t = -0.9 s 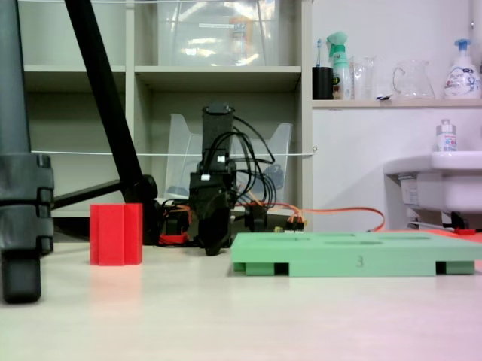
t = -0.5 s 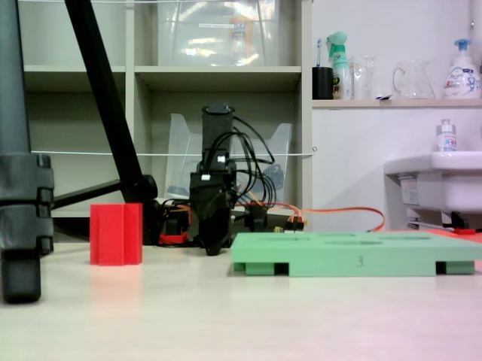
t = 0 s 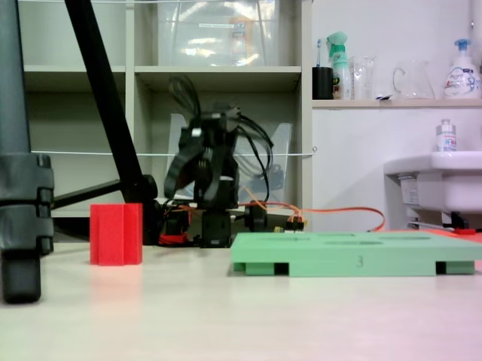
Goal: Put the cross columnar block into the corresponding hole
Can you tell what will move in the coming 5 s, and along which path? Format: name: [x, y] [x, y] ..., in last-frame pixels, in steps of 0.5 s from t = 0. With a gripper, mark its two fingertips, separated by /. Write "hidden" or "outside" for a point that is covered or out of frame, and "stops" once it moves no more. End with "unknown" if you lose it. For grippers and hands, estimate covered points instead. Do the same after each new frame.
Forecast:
red cross-shaped block: [116, 234] [116, 234] [116, 234] [116, 234] [117, 232] [124, 224] [132, 215] [182, 200] [247, 186] [264, 196] [280, 206]
black robot gripper: [168, 195]/[207, 201] [144, 143]/[209, 159] [109, 178]/[172, 195] [85, 200]/[149, 217] [82, 210]/[146, 228] [94, 203]/[154, 219] [107, 195]/[162, 210] [157, 183]/[212, 193] [221, 173]/[277, 176] [236, 185]/[293, 186] [251, 198]/[309, 196]

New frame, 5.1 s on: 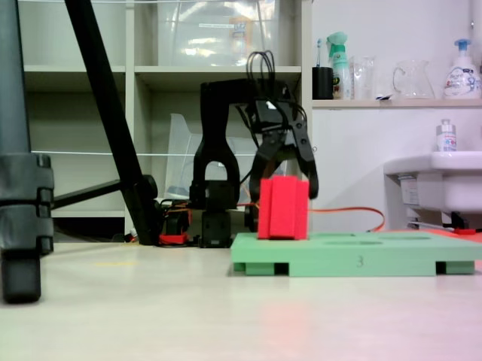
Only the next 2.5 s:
red cross-shaped block: [283, 208] [284, 218] [285, 228] [285, 232] stops
black robot gripper: [255, 200]/[313, 198] [260, 169]/[296, 166] [266, 137]/[280, 134] [255, 154]/[259, 152] [233, 203]/[236, 203] [212, 251]/[213, 254]

